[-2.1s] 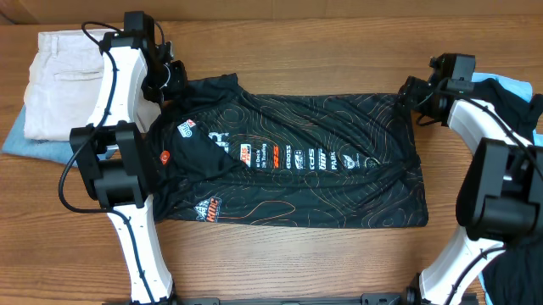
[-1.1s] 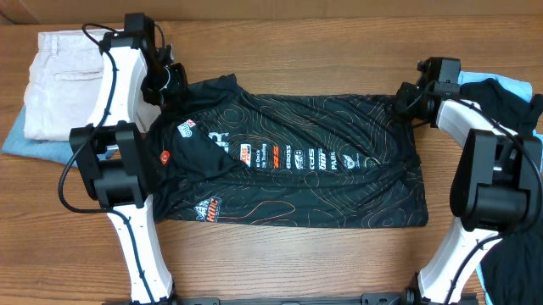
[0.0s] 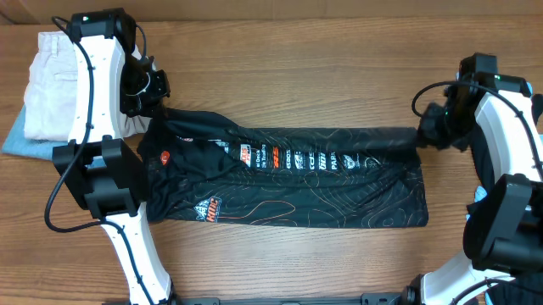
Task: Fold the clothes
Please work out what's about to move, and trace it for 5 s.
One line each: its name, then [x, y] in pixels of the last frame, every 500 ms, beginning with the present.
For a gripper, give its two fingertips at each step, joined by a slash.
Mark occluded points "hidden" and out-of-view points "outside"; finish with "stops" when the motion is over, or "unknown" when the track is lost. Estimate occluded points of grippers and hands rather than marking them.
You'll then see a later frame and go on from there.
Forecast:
black patterned jersey: [282, 174] [284, 182] [285, 186] [285, 186] [285, 186] [285, 186] [284, 186] [282, 186] [298, 183] [302, 181] [289, 183]
robot's left gripper: [166, 118]/[166, 118] [159, 150]/[159, 150] [161, 187]/[161, 187] [157, 191]/[160, 190] [157, 188]/[162, 187] [176, 175]/[182, 173] [181, 174]/[186, 173] stops
robot's right gripper: [425, 141]/[425, 141] [437, 171]/[437, 171] [439, 175]/[439, 175] [430, 183]/[445, 189] [425, 180]/[448, 189] [410, 175]/[438, 186] [396, 185]/[425, 197] [398, 182]/[399, 182] [420, 175]/[420, 176] [409, 156]/[410, 157] [341, 162]/[342, 162]

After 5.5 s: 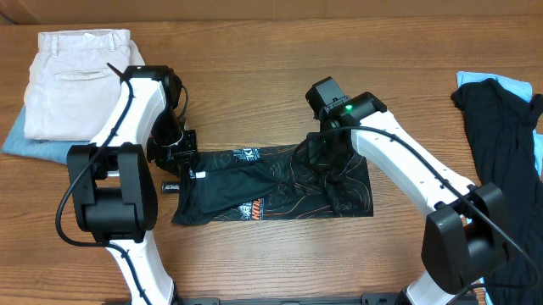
robot's right gripper: [322, 162]/[323, 162] [317, 163]/[321, 163] [310, 166]/[323, 165] [324, 174]/[338, 173] [326, 185]/[340, 184] [329, 188]/[342, 188] [322, 190]/[323, 190] [291, 201]/[302, 196] [294, 163]/[308, 157] [296, 164]/[307, 161] [274, 180]/[284, 177]

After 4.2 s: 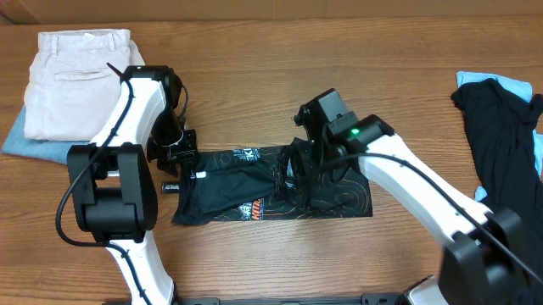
black patterned jersey: [276, 184] [276, 184] [276, 184] [276, 184] [276, 184] [276, 184] [276, 184] [280, 183] [256, 180] [237, 173] [247, 172]
robot's left gripper: [178, 176]/[190, 173] [177, 176]/[191, 173] [173, 173]/[196, 169] [171, 176]/[198, 171] [178, 187]/[204, 181] [188, 187]/[210, 180] [196, 186]/[217, 178] [209, 181]/[222, 176] [209, 179]/[209, 179] [159, 153]/[160, 152] [244, 154]/[244, 154]
robot's right gripper: [299, 163]/[312, 158] [287, 165]/[297, 162] [277, 184]/[288, 181] [284, 154]/[300, 150] [286, 156]/[303, 152] [288, 156]/[305, 152] [289, 155]/[306, 152] [289, 155]/[306, 152] [310, 151]/[330, 150] [340, 140]/[361, 142] [339, 146]/[360, 147]

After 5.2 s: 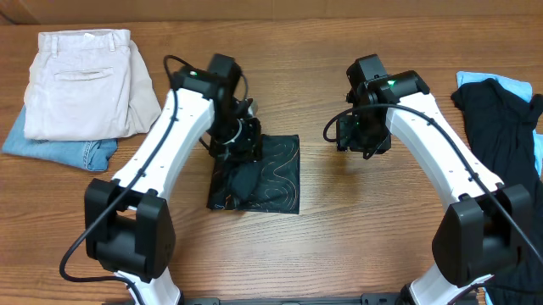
robot's left gripper: [255, 160]/[256, 160] [263, 151]/[264, 150] [275, 148]/[293, 145] [216, 121]/[235, 116] [212, 141]/[229, 138] [212, 143]/[229, 140] [212, 143]/[229, 141] [203, 150]/[218, 149] [211, 154]/[224, 152] [215, 158]/[227, 156] [229, 142]/[242, 140]
robot's right gripper: [340, 148]/[361, 149] [341, 151]/[362, 152] [341, 151]/[362, 152] [314, 149]/[332, 149] [253, 168]/[271, 162] [253, 179]/[261, 176] [292, 205]/[295, 204] [314, 199]/[322, 198] [290, 161]/[302, 160] [269, 163]/[277, 161] [281, 158]/[290, 156]

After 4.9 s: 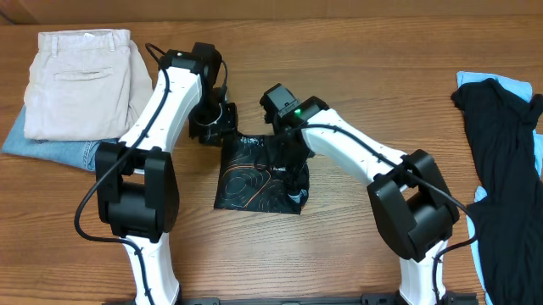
black patterned jersey: [261, 175] [262, 174] [257, 174] [257, 174] [257, 174] [257, 174] [256, 174] [192, 147] [130, 109] [96, 89] [84, 87]
robot's left gripper: [223, 145]/[236, 142] [241, 156]/[254, 154] [225, 162]/[238, 161] [203, 140]/[225, 137] [208, 140]/[231, 138] [211, 141]/[234, 140] [223, 147]/[224, 147] [167, 120]/[168, 121] [91, 71]/[92, 71] [37, 50]/[38, 50] [23, 69]/[24, 69]
robot's right gripper: [277, 161]/[286, 159] [292, 159]/[302, 157] [303, 164]/[312, 163] [318, 150]/[329, 149] [324, 150]/[334, 149] [324, 151]/[334, 150] [324, 151]/[334, 150] [324, 152]/[335, 151] [325, 153]/[335, 152] stops

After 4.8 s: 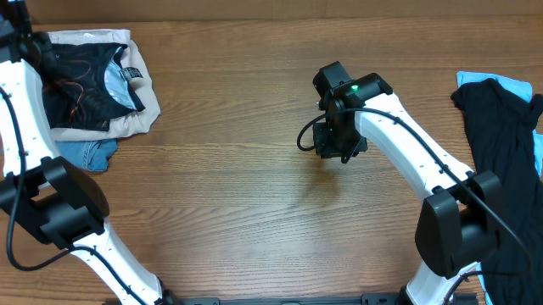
black patterned jersey: [87, 86] [81, 87] [75, 88] [71, 88] [71, 88] [69, 89] [66, 91] [59, 93] stops
robot's left gripper: [26, 57]/[27, 57] [19, 71]/[20, 71] outside/[19, 59] [14, 117]/[59, 102] [7, 118]/[50, 99] [35, 122]/[47, 117] [34, 123]/[34, 123] outside/[28, 120] [9, 132]/[41, 113] [40, 79]/[82, 59] [153, 65]/[196, 61]
robot's right gripper: [325, 155]/[336, 154] [326, 156]/[337, 155] [326, 156]/[337, 155] [325, 156]/[337, 155] [326, 157]/[338, 156] [326, 157]/[338, 157] [326, 157]/[338, 157] [326, 157]/[338, 157] [326, 157]/[338, 157] [310, 129]/[329, 130] [344, 91]/[384, 98]

